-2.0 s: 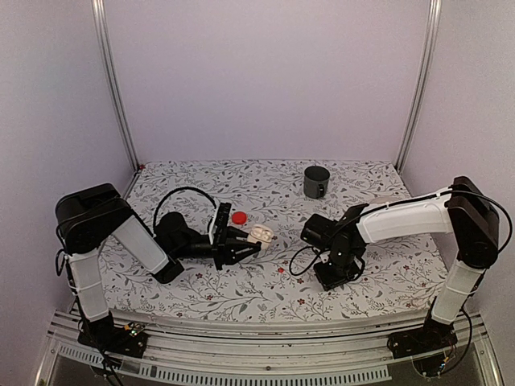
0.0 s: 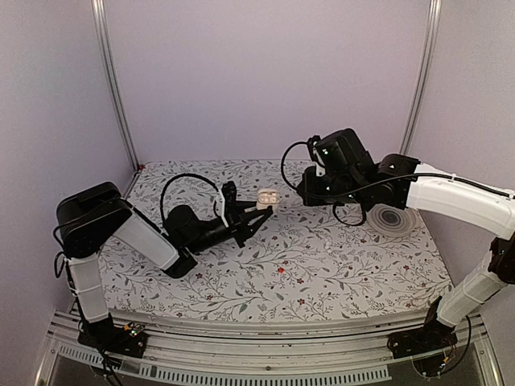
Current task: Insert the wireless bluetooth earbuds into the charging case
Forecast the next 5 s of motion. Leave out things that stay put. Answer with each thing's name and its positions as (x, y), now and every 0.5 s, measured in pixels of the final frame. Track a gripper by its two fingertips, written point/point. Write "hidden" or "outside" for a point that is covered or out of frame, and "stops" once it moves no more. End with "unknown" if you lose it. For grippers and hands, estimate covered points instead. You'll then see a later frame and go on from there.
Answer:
white earbud charging case: (267, 199) (273, 209) (279, 218) (278, 214) (278, 212) (277, 212) (275, 211) (275, 211) (273, 207) (271, 205) (251, 203)
first white earbud: hidden hidden hidden (272, 207) (273, 207) (273, 207) (271, 207) (270, 207) (267, 201) (271, 202) (249, 202)
robot's left gripper: (268, 205)/(272, 211) (276, 209)/(279, 215) (281, 223)/(283, 228) (283, 220)/(284, 227) (282, 215)/(282, 222) (282, 216)/(282, 223) (282, 215)/(282, 221) (281, 214)/(282, 221) (281, 212)/(281, 218) (279, 212)/(279, 219) (251, 209)/(253, 215)
robot's right gripper: (299, 190)/(304, 190) (281, 176)/(287, 176) (273, 195)/(278, 193) (271, 199)/(276, 197) (275, 201)/(279, 199) (275, 201)/(280, 200) (272, 202)/(277, 200) (271, 202)/(277, 200) (269, 200)/(277, 197) (271, 201)/(279, 198) (304, 166)/(314, 166)

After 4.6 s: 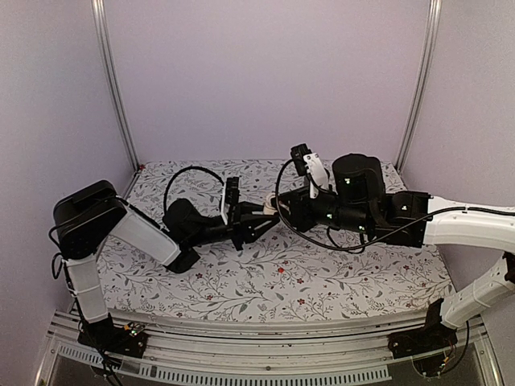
white earbud charging case: (271, 204) (247, 203) (225, 200) (216, 194) (216, 193) (218, 194) (232, 199) (252, 218) (262, 228) (270, 237) (277, 245)
first white earbud: (271, 203) (245, 202) (221, 201) (212, 194) (212, 194) (214, 195) (228, 200) (250, 220) (260, 230) (268, 238) (275, 247)
second white earbud: hidden hidden (286, 226) (286, 226) hidden hidden hidden (295, 218) (294, 226) (292, 236) (290, 245)
robot's left gripper: (277, 211)/(278, 218) (248, 209)/(250, 214) (225, 206)/(228, 212) (218, 198)/(221, 205) (219, 199)/(221, 206) (220, 200)/(222, 207) (233, 205)/(236, 212) (253, 225)/(256, 232) (264, 230)/(266, 239) (271, 241)/(273, 249) (277, 249)/(276, 257)
robot's right gripper: (271, 202)/(280, 198) (304, 166)/(314, 167) (283, 214)/(292, 214) (281, 219)/(291, 218) (280, 222)/(289, 220) (282, 221)/(286, 220) (291, 217)/(295, 216) (296, 215)/(299, 214) (299, 230)/(301, 230) (290, 237)/(292, 237) (292, 245)/(294, 244)

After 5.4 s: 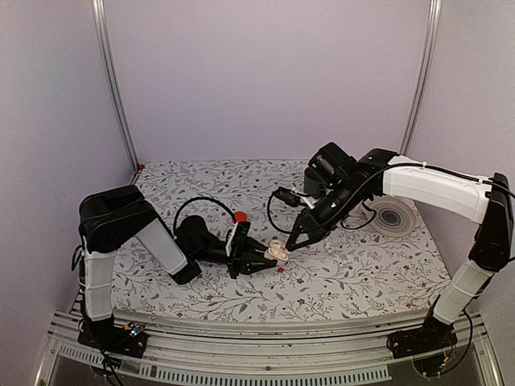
white earbud charging case: (277, 252) (277, 257) (276, 262) (276, 263) (276, 265) (277, 266) (277, 261) (278, 252) (279, 246) (279, 241) (278, 233)
first white earbud: (274, 253) (273, 258) (272, 262) (272, 263) (271, 264) (272, 265) hidden hidden (275, 247) (275, 242) (275, 234)
second white earbud: (286, 250) (284, 256) (282, 260) (279, 263) (276, 266) (277, 266) (278, 262) (280, 256) (282, 249) (282, 244) (282, 236)
robot's left gripper: (277, 256)/(275, 263) (277, 262)/(274, 269) (275, 267)/(272, 273) (275, 269)/(271, 275) (277, 268)/(273, 274) (276, 270)/(272, 276) (278, 265)/(274, 271) (279, 256)/(277, 262) (278, 250)/(278, 257) (278, 247)/(278, 253) (279, 240)/(278, 246)
robot's right gripper: (288, 249)/(291, 248) (287, 256)/(289, 254) (283, 260)/(286, 258) (279, 260)/(282, 258) (275, 266)/(278, 264) (276, 263)/(278, 261) (275, 262)/(280, 258) (272, 253)/(281, 247) (270, 241)/(282, 236) (283, 235)/(291, 231) (282, 231)/(289, 226)

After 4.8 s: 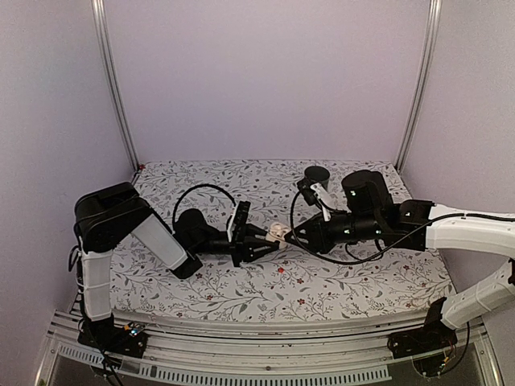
white earbud charging case: (278, 234) (277, 232) (276, 230) (275, 229) (275, 229) (275, 230) (276, 232) (276, 236) (274, 241) (272, 245) (271, 246)
first white earbud: (275, 234) (274, 232) (273, 231) (273, 230) (273, 230) (273, 231) (273, 233) (273, 236) (270, 240) (270, 245) (268, 246)
second white earbud: (282, 236) (281, 235) (279, 233) (278, 232) hidden hidden hidden (280, 240) (277, 245) (275, 251) (275, 251)
robot's left gripper: (279, 240)/(278, 247) (278, 236)/(278, 242) (279, 235)/(278, 242) (279, 236)/(278, 242) (279, 236)/(278, 243) (279, 237)/(278, 244) (279, 238)/(278, 245) (278, 242)/(276, 248) (273, 246)/(270, 251) (271, 252)/(268, 257) (270, 251)/(266, 257)
robot's right gripper: (285, 238)/(293, 234) (280, 230)/(287, 225) (279, 232)/(285, 228) (277, 233)/(283, 228) (276, 232)/(282, 228) (274, 231)/(279, 227) (276, 230)/(279, 228) (281, 225)/(284, 222) (281, 230)/(284, 227) (279, 247)/(282, 243) (279, 245)/(281, 240)

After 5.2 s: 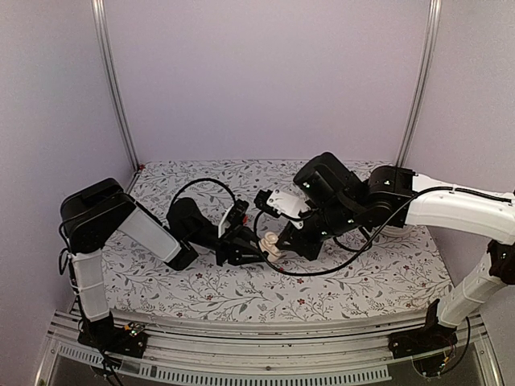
white earbud charging case: (271, 246) (271, 250) (272, 251) (272, 252) (272, 255) (272, 256) (273, 257) hidden hidden hidden (290, 239)
second white earbud: (274, 251) (274, 254) (275, 255) (275, 257) (275, 260) (274, 261) hidden hidden hidden hidden hidden
robot's left gripper: (271, 253)/(267, 259) (272, 256)/(268, 261) (272, 258)/(268, 263) (272, 260)/(268, 265) (272, 262)/(268, 267) (272, 263)/(268, 268) (274, 263)/(270, 268) (279, 262)/(275, 267) (284, 256)/(280, 262) (285, 252)/(282, 258) (287, 245)/(284, 251)
robot's right gripper: (278, 245)/(281, 240) (276, 247)/(279, 243) (274, 249)/(277, 244) (273, 251)/(276, 246) (274, 254)/(276, 248) (273, 255)/(275, 250) (274, 255)/(276, 248) (268, 256)/(271, 246) (264, 248)/(269, 237) (263, 243)/(271, 227) (253, 234)/(267, 211)

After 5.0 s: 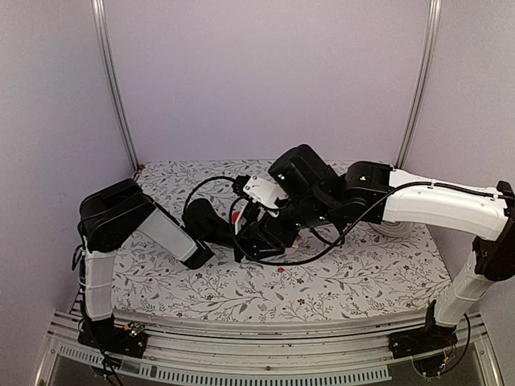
white earbud charging case: (290, 239) (287, 231) (285, 227) (285, 226) (284, 224) (286, 220) (285, 217) (284, 216) stops
first white earbud: hidden (283, 230) hidden hidden hidden (282, 217) (282, 215) hidden hidden hidden hidden
second white earbud: hidden (292, 233) hidden hidden hidden (291, 220) (291, 218) hidden hidden hidden hidden
robot's left gripper: (287, 245)/(284, 251) (286, 236)/(284, 242) (286, 229)/(284, 236) (285, 229)/(283, 236) (284, 226)/(283, 233) (284, 223)/(284, 230) (284, 219)/(284, 226) (284, 219)/(284, 225) (284, 219)/(284, 225) (284, 219)/(284, 226) (282, 223)/(282, 230)
robot's right gripper: (253, 233)/(268, 211) (272, 203)/(294, 186) (276, 216)/(300, 203) (280, 217)/(303, 205) (280, 216)/(302, 204) (280, 206)/(301, 198) (282, 205)/(293, 203) (276, 204)/(288, 203) (276, 209)/(286, 208) (277, 214)/(284, 212) (275, 216)/(284, 213)

